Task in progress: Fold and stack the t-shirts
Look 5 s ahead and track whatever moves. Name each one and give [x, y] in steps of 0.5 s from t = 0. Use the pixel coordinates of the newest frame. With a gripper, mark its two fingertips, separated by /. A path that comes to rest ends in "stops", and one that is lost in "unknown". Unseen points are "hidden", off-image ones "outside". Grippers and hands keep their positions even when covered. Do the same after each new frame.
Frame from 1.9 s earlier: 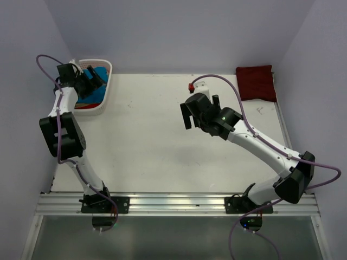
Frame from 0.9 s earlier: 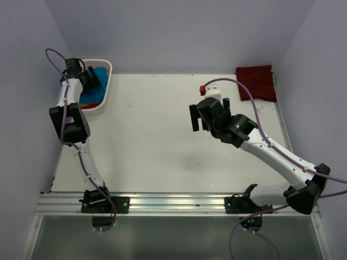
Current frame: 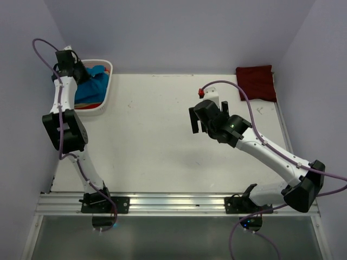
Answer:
blue t-shirt: [92, 86] [115, 78] [176, 102] [183, 154] [180, 155] [179, 155] [179, 155] [179, 155] [186, 158] stops
robot's left gripper: [90, 78]/[90, 78] [117, 56]/[117, 56] [149, 48]/[149, 48] [134, 131]/[134, 131] [113, 142]/[125, 131] [130, 145]/[145, 142] [175, 167]/[187, 180] [176, 169]/[187, 180] [191, 175]/[200, 188] [196, 179]/[204, 193] [197, 180]/[204, 192]
robot's right gripper: [198, 123]/[219, 118] [208, 119]/[229, 120] [229, 116]/[250, 123] [223, 119]/[245, 124] [218, 121]/[239, 125] [216, 122]/[237, 126] [223, 123]/[244, 127] [234, 123]/[257, 128] [235, 125]/[258, 130] stops

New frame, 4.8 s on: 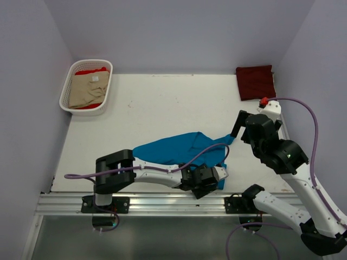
robot's left gripper: [196, 179]/[203, 192] [199, 181]/[205, 192] [202, 181]/[205, 188] [202, 181]/[204, 186] [202, 179]/[204, 183] [203, 179]/[204, 181] [202, 180]/[204, 184] [202, 182]/[202, 182] [203, 170]/[203, 170] [159, 120]/[159, 120] [130, 100]/[130, 100]
robot's right gripper: [236, 125]/[259, 131] [237, 125]/[259, 131] [237, 125]/[259, 131] [237, 126]/[259, 131] [236, 126]/[259, 132] [236, 126]/[259, 132] [237, 127]/[260, 133] [237, 127]/[260, 133] [238, 128]/[260, 134] [234, 133]/[255, 140] [223, 129]/[241, 136]

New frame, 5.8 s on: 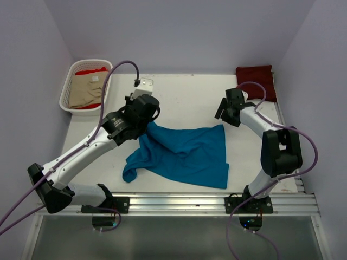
blue t-shirt: [181, 154] [181, 154] [181, 154] [181, 154] [181, 154] [172, 103] [171, 108] [185, 125] [174, 81] [176, 113] [179, 145]
robot's left gripper: [132, 107]/[132, 107] [131, 108]/[131, 108] [131, 109]/[131, 109] [132, 110]/[132, 110] [132, 111]/[132, 111] [121, 76]/[121, 76] [105, 72]/[105, 72] [152, 54]/[152, 54] [121, 52]/[121, 52] [62, 125]/[62, 125] [127, 100]/[127, 100]
robot's right gripper: [218, 118]/[230, 123] [219, 127]/[228, 130] [218, 126]/[227, 130] [217, 124]/[224, 126] [221, 124]/[221, 124] [256, 65]/[256, 65] [269, 90]/[269, 90] [235, 70]/[235, 70] [249, 61]/[249, 61] [305, 104]/[305, 104] [239, 107]/[239, 107]

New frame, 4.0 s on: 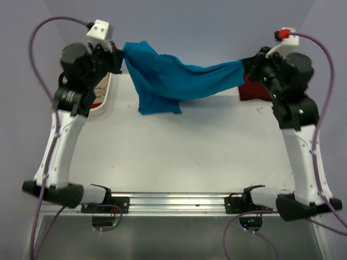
blue t-shirt: [173, 79] [176, 111] [178, 143] [180, 156] [180, 141] [178, 139] [171, 142] [171, 137] [167, 122] [153, 124] [183, 138]
robot's left gripper: [124, 51]/[124, 51] [59, 131]/[59, 131] [126, 96]/[127, 96] [133, 107]/[133, 107] [133, 81]/[133, 81] [134, 89]/[134, 89] [66, 104]/[67, 104] [132, 61]/[132, 61] [115, 64]/[115, 64] [62, 87]/[62, 88] [139, 108]/[139, 108]
robot's right gripper: [245, 59]/[245, 59] [306, 107]/[306, 107] [240, 104]/[240, 104] [227, 110]/[227, 110] [228, 87]/[228, 87] [226, 93]/[227, 93] [281, 97]/[281, 97] [239, 63]/[239, 63] [250, 80]/[250, 80] [285, 83]/[285, 83] [224, 99]/[224, 99]

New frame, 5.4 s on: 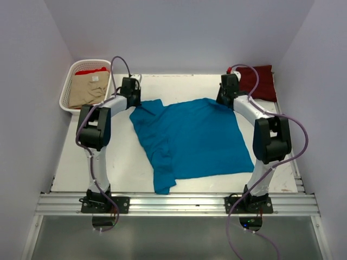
blue t-shirt: [191, 141] [188, 136] [186, 127] [185, 125] [184, 122] stops
robot's left gripper: [138, 102]/[138, 102] [141, 80]/[141, 80] [142, 78]/[142, 78] [134, 74]/[134, 74] [125, 76]/[140, 75] [156, 92]/[171, 95] [147, 129]/[162, 134] [153, 132]/[166, 137] [153, 137]/[163, 141] [151, 138]/[155, 138] [144, 146]/[144, 146]
robot's right gripper: [221, 100]/[221, 100] [226, 87]/[226, 87] [228, 86]/[228, 86] [231, 79]/[231, 79] [222, 86]/[238, 90] [212, 91]/[231, 95] [208, 121]/[224, 123] [214, 137]/[214, 137] [215, 141]/[215, 141] [216, 144]/[216, 144] [216, 144]/[216, 144]

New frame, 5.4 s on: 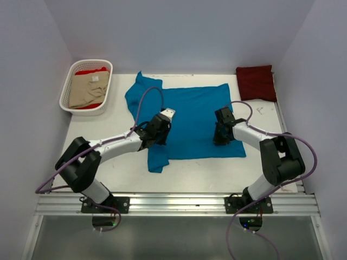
blue t-shirt: [184, 121] [184, 121] [184, 121] [185, 122] [186, 124] [184, 128] [183, 128] stops
robot's left gripper: [164, 137]/[164, 137] [170, 131]/[170, 131] [164, 125]/[164, 125] [165, 121]/[165, 121] [165, 120]/[165, 120] [145, 134]/[145, 134] [142, 141]/[142, 141] [133, 156]/[133, 156] [141, 143]/[141, 143] [144, 141]/[155, 142] [151, 148]/[151, 148]
robot's right gripper: [216, 144]/[216, 144] [213, 143]/[213, 143] [195, 112]/[195, 112] [192, 120]/[192, 120] [193, 121]/[193, 121] [193, 121]/[193, 121] [193, 121]/[193, 121] [196, 117]/[196, 117] stops

